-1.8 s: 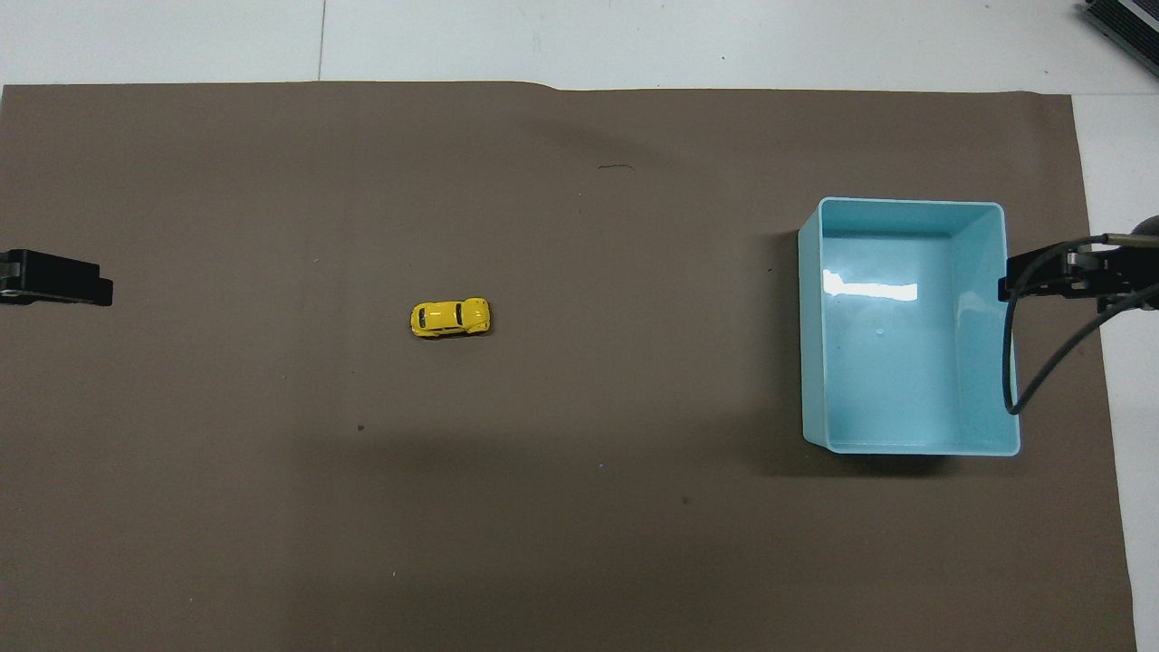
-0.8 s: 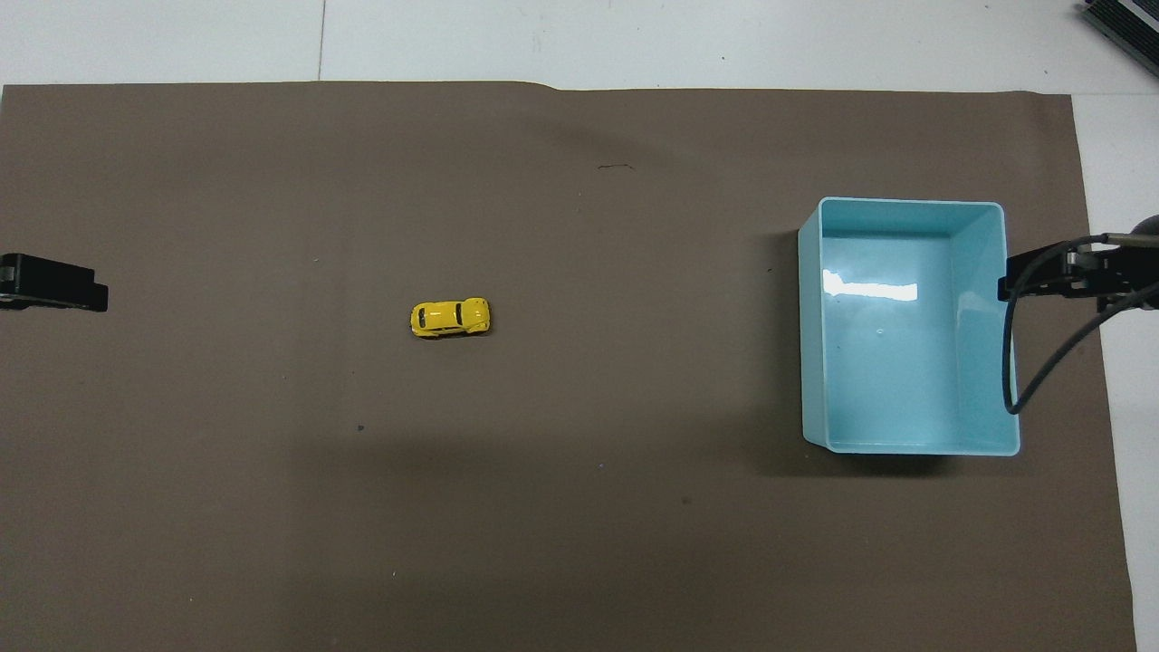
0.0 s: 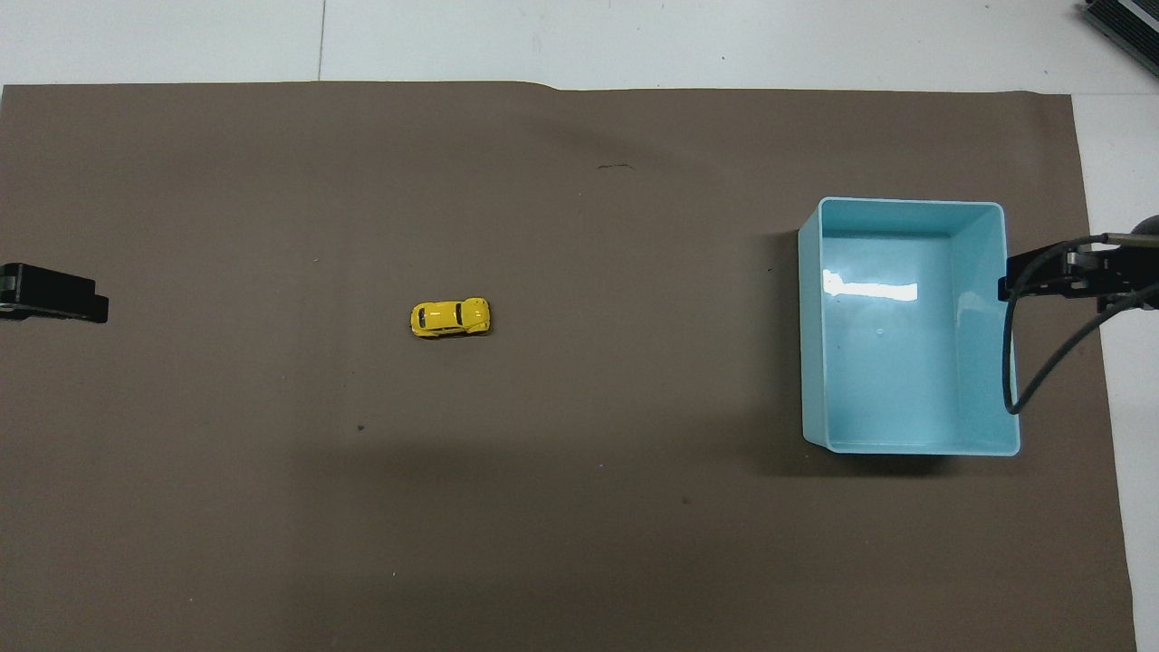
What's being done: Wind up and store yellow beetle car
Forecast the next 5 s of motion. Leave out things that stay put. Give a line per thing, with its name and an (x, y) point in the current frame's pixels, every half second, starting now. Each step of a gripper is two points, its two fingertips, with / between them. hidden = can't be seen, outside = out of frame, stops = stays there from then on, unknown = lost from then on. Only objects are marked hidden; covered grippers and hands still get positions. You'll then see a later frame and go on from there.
robot's left gripper: (93, 308)/outside (96, 305)/outside (95, 289)/outside (132, 277)/(42, 345) (150, 269)/(83, 358) (182, 260)/(162, 358) (220, 253)/(226, 342) (372, 263)/(387, 338) (434, 272)/(445, 338) (435, 280)/(444, 341) (432, 281)/(440, 342)

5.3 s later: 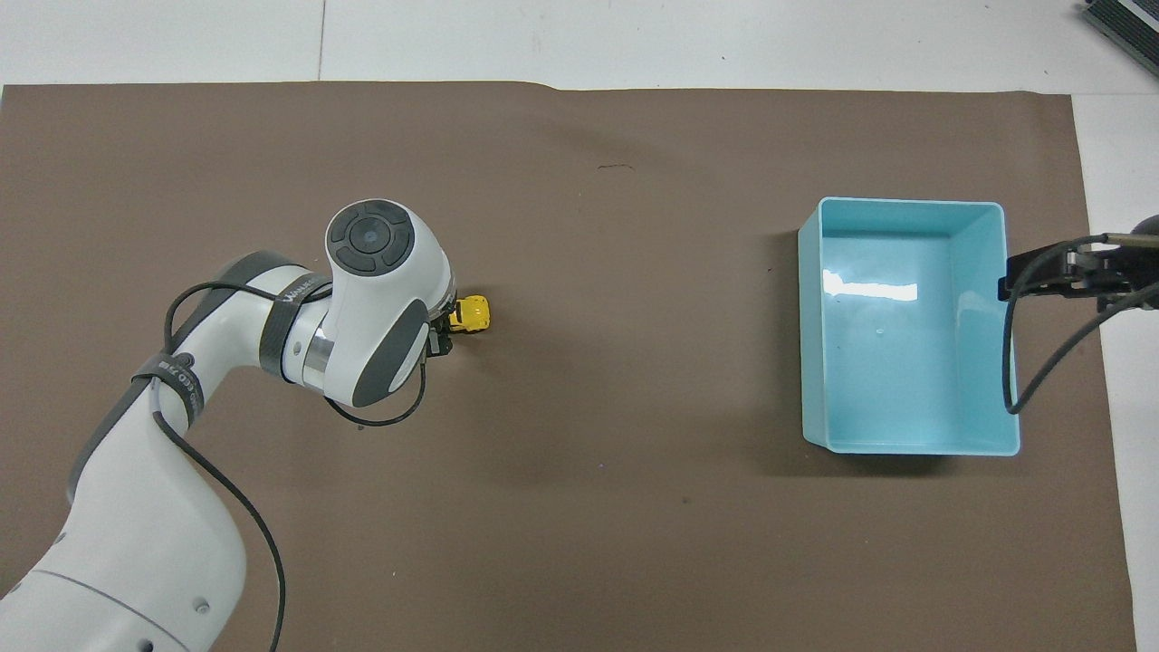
yellow beetle toy car: (449, 315) (448, 315) (427, 315) (392, 311) (376, 309) (399, 308) (571, 310) (740, 312) (754, 309) stops
robot's left gripper: (436, 294)/(440, 329) (437, 297)/(441, 326) (411, 295)/(412, 323) (372, 291)/(373, 320) (356, 288)/(357, 318) (330, 242)/(336, 306) (334, 234)/(340, 299) (328, 211)/(336, 278) (317, 191)/(327, 261) (266, 127)/(281, 209) (199, 104)/(205, 196)

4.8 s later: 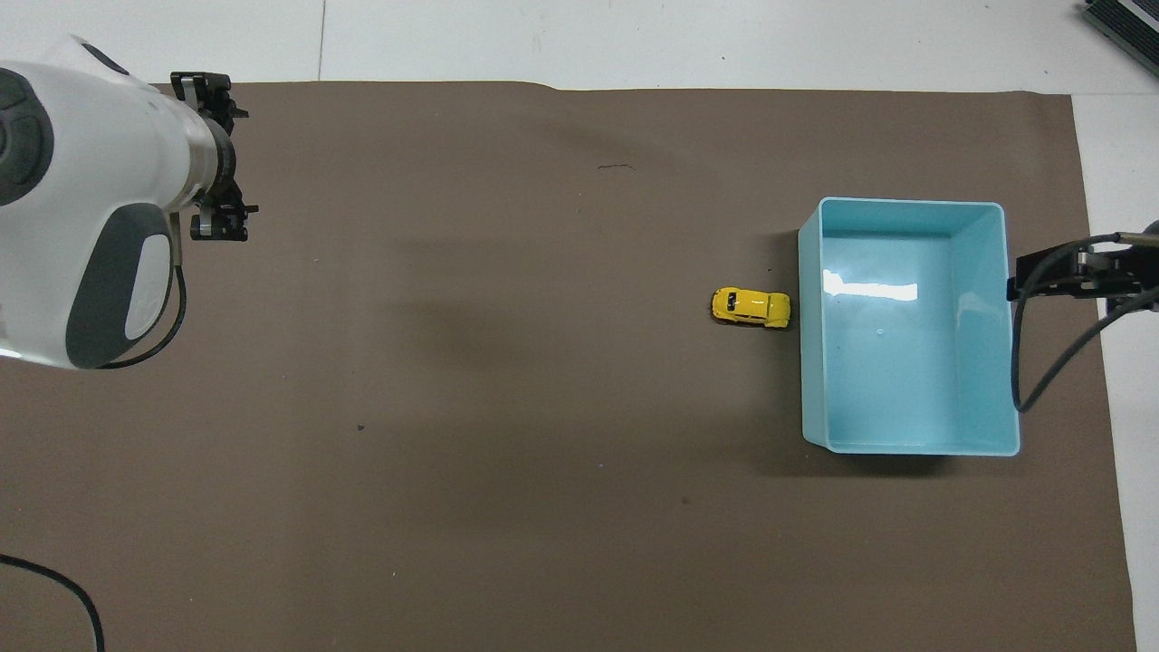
robot's left gripper: (224, 111)/(232, 200) (173, 107)/(159, 199) (148, 117)/(98, 197) (160, 156)/(77, 209) (147, 199)/(47, 224) (151, 237)/(51, 247) (120, 289)/(13, 288) (129, 297)/(23, 293) (123, 296)/(17, 293) (113, 311)/(3, 307) (113, 326)/(2, 322)
robot's right gripper: (1108, 303)/(1014, 290) (1108, 304)/(1014, 291) (1084, 300)/(992, 291) (1040, 270)/(950, 260) (954, 268)/(872, 238) (903, 283)/(836, 230) (864, 288)/(820, 219) (841, 297)/(815, 226) (788, 302)/(777, 234) (745, 311)/(739, 247) (751, 333)/(745, 273)

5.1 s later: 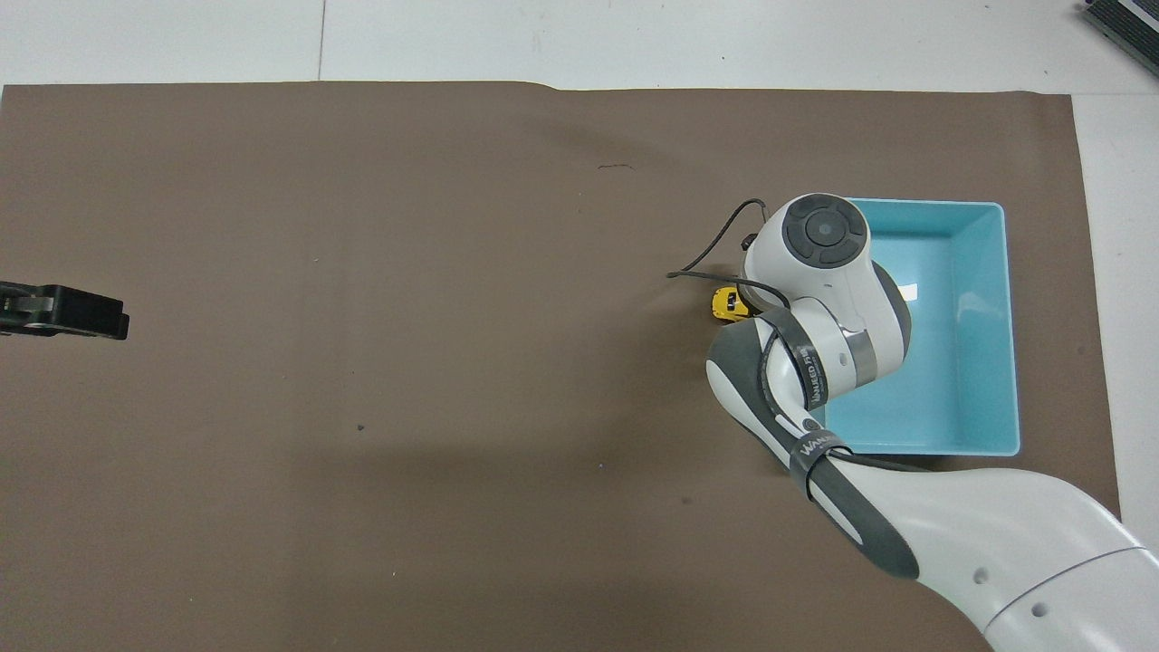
yellow beetle toy car: (750, 308) (752, 308) (756, 306) (740, 307) (694, 302) (711, 279) (723, 264) (767, 240) (823, 234) (870, 240) (918, 249)
robot's right gripper: (753, 334)/(747, 274) (753, 321)/(751, 291) (751, 320)/(750, 290) (717, 326)/(713, 296) (691, 316)/(687, 283) (720, 292)/(712, 257) (729, 271)/(718, 233) (785, 250)/(768, 212) (843, 247)/(819, 212) (881, 252)/(851, 222) (936, 256)/(899, 234)

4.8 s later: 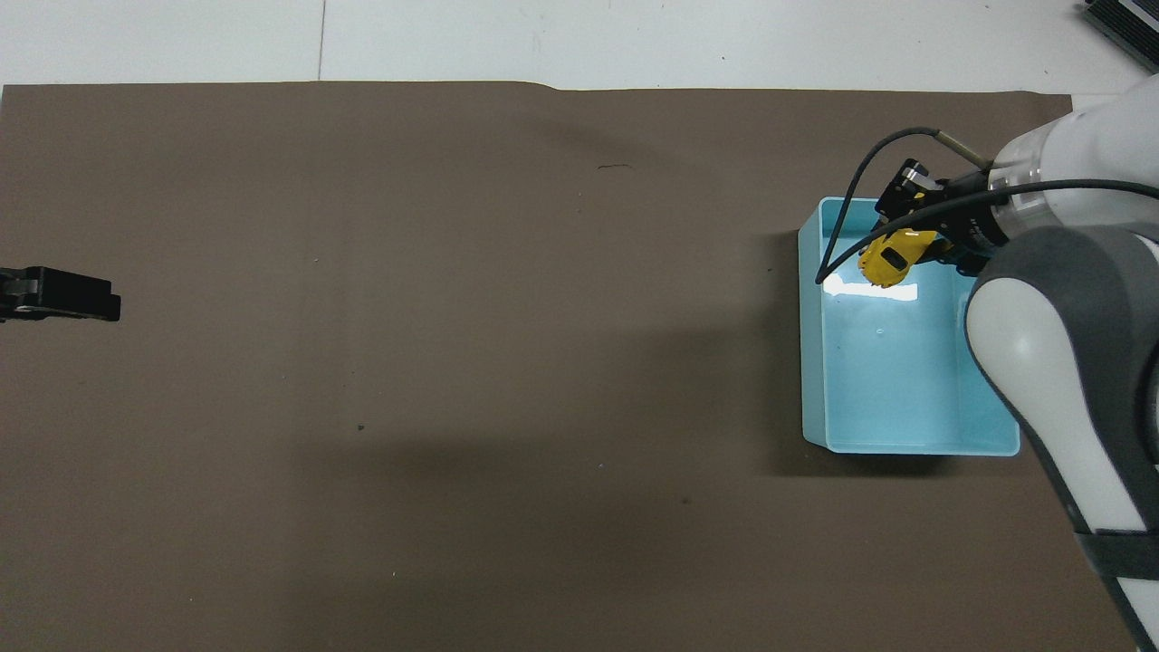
yellow beetle toy car: (900, 246) (949, 254) (1005, 259) (1014, 265) (996, 272) (966, 284) (932, 301) (903, 318) (888, 327) stops
robot's right gripper: (915, 254)/(881, 229) (970, 258)/(930, 242) (1023, 265)/(981, 258) (1036, 271)/(994, 267) (1020, 273)/(979, 270) (980, 289)/(942, 286) (950, 302)/(914, 300) (913, 321)/(880, 321) (896, 336)/(865, 338) (908, 327)/(851, 334) (945, 303)/(877, 311)

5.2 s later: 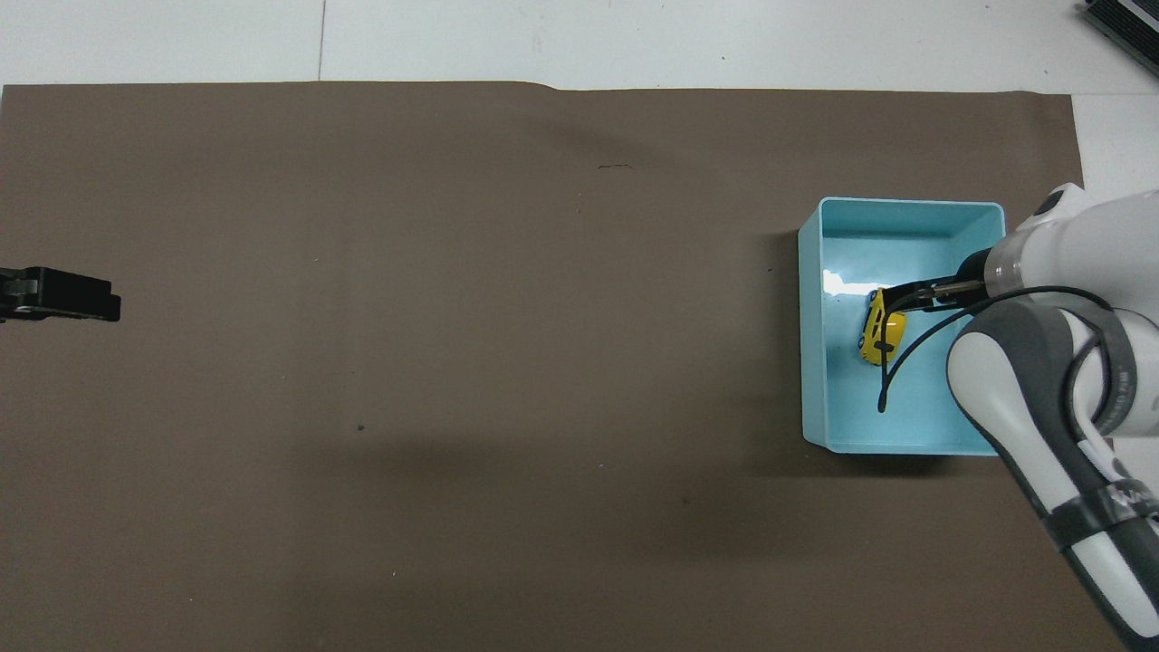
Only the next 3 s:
robot's right gripper: (958, 297)/(888, 304) (1020, 269)/(942, 275) (1047, 268)/(963, 271) (1064, 290)/(977, 292) (1090, 297)/(999, 298) (1100, 298)/(1007, 299) (1100, 298)/(1007, 299)

